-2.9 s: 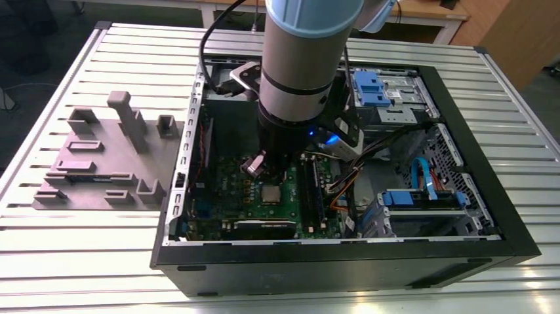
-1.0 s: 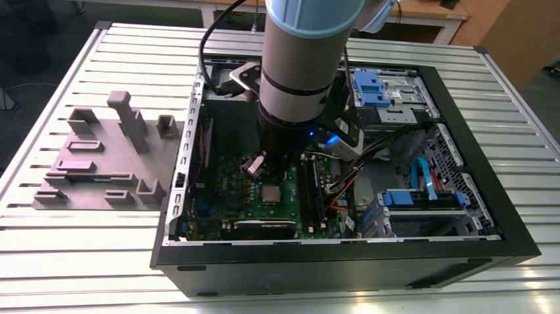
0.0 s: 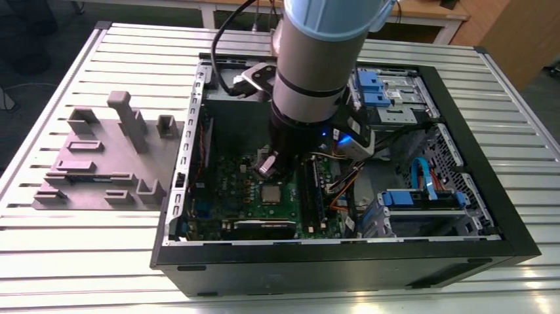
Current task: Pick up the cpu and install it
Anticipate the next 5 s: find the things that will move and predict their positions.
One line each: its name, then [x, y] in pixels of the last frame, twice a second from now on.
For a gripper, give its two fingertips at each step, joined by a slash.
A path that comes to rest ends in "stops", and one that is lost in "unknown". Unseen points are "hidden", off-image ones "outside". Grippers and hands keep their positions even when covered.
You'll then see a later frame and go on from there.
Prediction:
gripper: [286, 181]/[286, 181] [286, 175]/[286, 175] [286, 176]/[286, 176] [290, 176]/[290, 176] [294, 171]/[293, 171] [295, 164]/[295, 164] stops

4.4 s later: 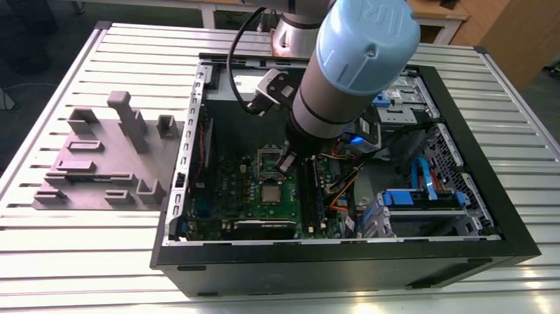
gripper: [294, 161]/[294, 161] [295, 161]/[295, 161] [296, 158]/[296, 159] [297, 155]/[297, 155] [297, 154]/[297, 154] [297, 153]/[297, 153] [296, 153]/[296, 153] stops

